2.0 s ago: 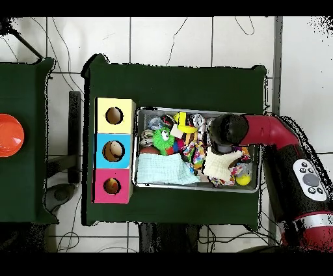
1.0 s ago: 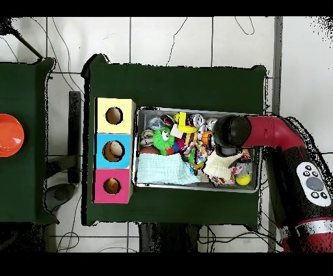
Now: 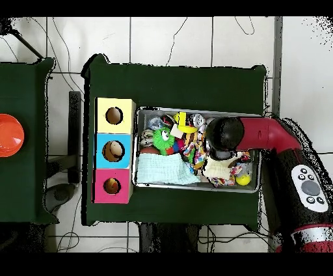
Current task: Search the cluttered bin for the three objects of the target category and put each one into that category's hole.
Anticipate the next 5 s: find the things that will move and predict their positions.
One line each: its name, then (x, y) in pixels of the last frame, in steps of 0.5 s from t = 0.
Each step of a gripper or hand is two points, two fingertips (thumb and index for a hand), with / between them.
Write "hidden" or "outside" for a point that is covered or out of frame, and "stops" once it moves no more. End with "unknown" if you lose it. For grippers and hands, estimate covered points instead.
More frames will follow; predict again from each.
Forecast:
cream cloth: (219, 163) (217, 163) (215, 162) (209, 162) (199, 161) (192, 159) (189, 159) (185, 159) (180, 158) (175, 157) (169, 156)
gripper: (217, 148)/(217, 148) (208, 149)/(208, 149) (205, 149)/(205, 149) (198, 149)/(198, 149) (186, 150)/(186, 150) (181, 149)/(181, 149) (180, 148)/(180, 148) (176, 149)/(176, 149) (169, 151)/(169, 151) (165, 150)/(165, 150) (160, 151)/(160, 151)

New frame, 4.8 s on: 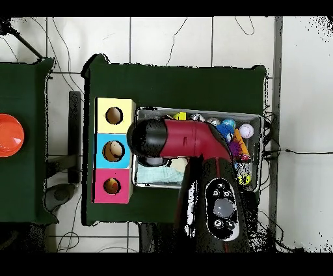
cream cloth: (171, 157) (165, 155) (163, 154) stops
gripper: (163, 150)/(163, 150) (158, 153)/(158, 153) (157, 154)/(163, 154) (157, 153)/(169, 154) (174, 146)/(185, 148) (187, 151)/(197, 153) (192, 155)/(202, 157) (198, 157)/(199, 157) stops

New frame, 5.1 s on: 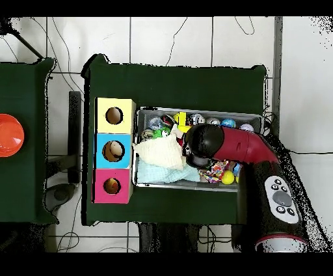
polka-dot cloth: (195, 153) (195, 153) (195, 153) (195, 153) (195, 153) (195, 153) (194, 153) (193, 153) (189, 152) (187, 151) (186, 150)
gripper: (198, 153)/(198, 153) (203, 150)/(203, 150) (210, 149)/(210, 149) (213, 150)/(213, 150) (213, 152)/(213, 152) (212, 153)/(212, 153) (208, 154)/(208, 154) (206, 153)/(206, 153) (200, 151)/(200, 151) stops

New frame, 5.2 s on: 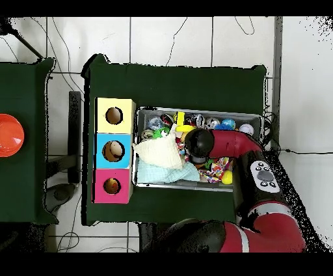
cream cloth: (160, 151) (160, 151) (159, 151) (158, 151) (158, 151) (158, 151) (157, 150) (156, 150) (156, 149) stops
gripper: (198, 151)/(198, 151) (197, 150)/(197, 150) (195, 150)/(195, 150) (193, 150)/(193, 150) (191, 150)/(191, 150) (189, 150)/(189, 150) (187, 151)/(187, 151) (183, 151)/(183, 151) (180, 150)/(180, 150) (178, 150)/(178, 150) (176, 150)/(176, 150)

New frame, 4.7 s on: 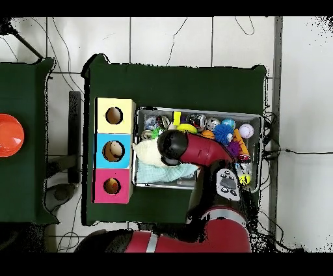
gripper: (177, 150)/(177, 150) (174, 149)/(174, 149) (171, 149)/(171, 149) (168, 149)/(168, 149) (164, 150)/(164, 150) (158, 150)/(158, 150) (156, 150)/(156, 150) (155, 151)/(155, 151) (153, 151)/(153, 151) (146, 155)/(146, 155) (143, 155)/(143, 155)

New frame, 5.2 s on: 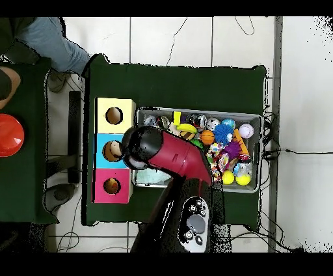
human hand: outside outside (29, 172)/(35, 169) (86, 164)/(92, 162) (87, 162)/(94, 160) (88, 163)/(94, 161) (87, 156)/(93, 154) (71, 165)/(77, 165) (59, 178)/(66, 180) outside outside
gripper: (146, 153)/(146, 153) (168, 153)/(168, 153) (191, 155)/(191, 155) (199, 160)/(199, 160) (207, 163)/(207, 163) (211, 164)/(211, 164) (211, 163)/(211, 163) (221, 164)/(221, 164) (235, 163)/(235, 163) (232, 161)/(232, 161) (224, 160)/(224, 160)

